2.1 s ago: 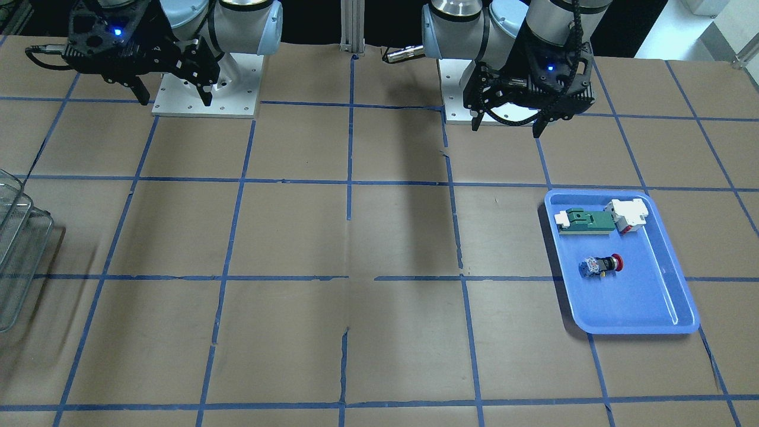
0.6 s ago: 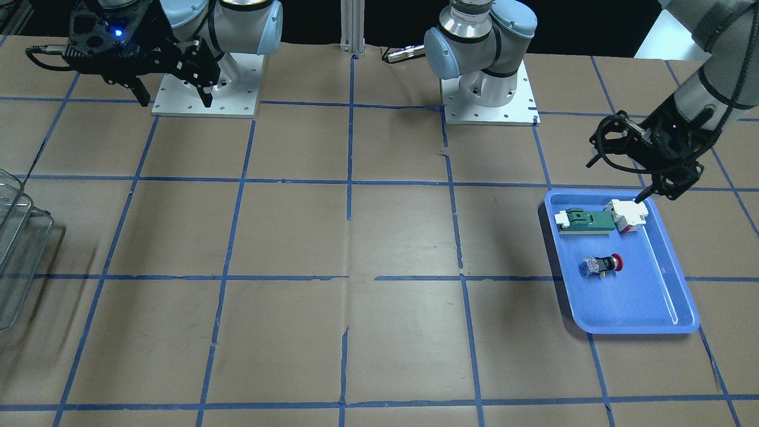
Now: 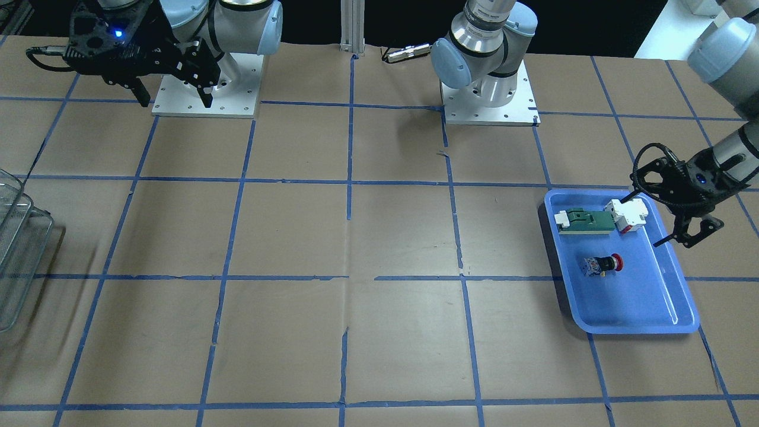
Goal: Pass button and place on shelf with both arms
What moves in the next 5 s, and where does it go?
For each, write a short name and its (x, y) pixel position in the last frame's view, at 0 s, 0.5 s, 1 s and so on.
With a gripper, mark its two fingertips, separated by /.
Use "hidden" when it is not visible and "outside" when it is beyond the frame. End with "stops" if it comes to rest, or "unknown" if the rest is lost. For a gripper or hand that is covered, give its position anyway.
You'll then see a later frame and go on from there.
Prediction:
red-capped push button: (602, 264) (602, 264) (602, 264) (602, 265) (602, 265) (573, 267) (500, 258) (408, 223) (369, 190) (338, 157) (307, 123)
robot's left gripper: (653, 243)/(623, 204) (644, 267)/(624, 229) (622, 277)/(606, 243) (610, 276)/(599, 249) (609, 272)/(602, 256) (589, 275)/(583, 257) (502, 272)/(499, 253) (413, 236)/(412, 215) (353, 191)/(354, 170) (325, 152)/(327, 131) (315, 137)/(318, 117)
robot's right gripper: (208, 104)/(151, 103) (208, 105)/(151, 104) (208, 105)/(151, 104) (208, 104)/(151, 102) (207, 117)/(159, 102) (199, 144)/(172, 112) (188, 153)/(179, 114) (178, 163)/(180, 121) (183, 180)/(189, 134) (219, 175)/(225, 130) (248, 163)/(253, 119)

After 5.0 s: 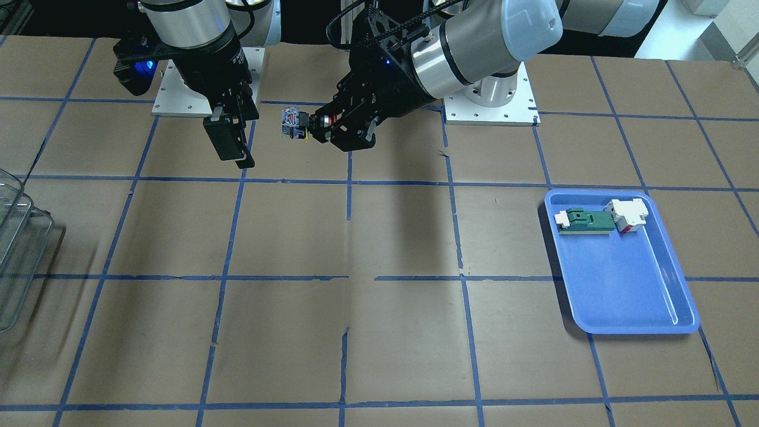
red-capped push button: (307, 123) (305, 123) (303, 123) (301, 123) (298, 119) (294, 114) (288, 115) (281, 120) (247, 129) (148, 144) (49, 142)
robot's left gripper: (315, 137)/(318, 117) (310, 136)/(312, 115) (309, 138)/(311, 117) (308, 137)/(310, 116) (305, 133)/(307, 112) (302, 127)/(305, 107) (302, 125)/(304, 104) (315, 139)/(313, 90) (368, 152)/(346, 105) (428, 165)/(390, 128) (461, 173)/(416, 141)
robot's right gripper: (248, 163)/(253, 119) (267, 150)/(272, 107) (275, 143)/(280, 100) (279, 136)/(283, 92) (281, 136)/(284, 92) (282, 133)/(284, 100) (285, 127)/(287, 107) (285, 128)/(286, 108) (237, 146)/(238, 126) (132, 164)/(131, 144) (32, 162)/(21, 145)

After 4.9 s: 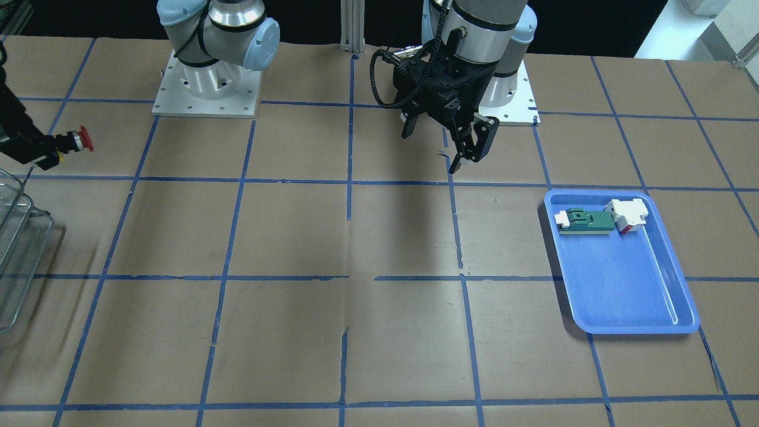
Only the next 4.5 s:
red-capped push button: (69, 142) (8, 141) hidden hidden hidden hidden hidden hidden hidden hidden
robot's left gripper: (452, 170)/(408, 138) (485, 171)/(438, 142) (544, 148)/(488, 130) (549, 117)/(493, 114) (545, 112)/(490, 109) (548, 130)/(492, 128) stops
robot's right gripper: (55, 163)/(47, 145) outside outside outside outside outside (104, 153)/(41, 145) (193, 121)/(136, 111) (218, 112)/(164, 106) (222, 111)/(168, 106)

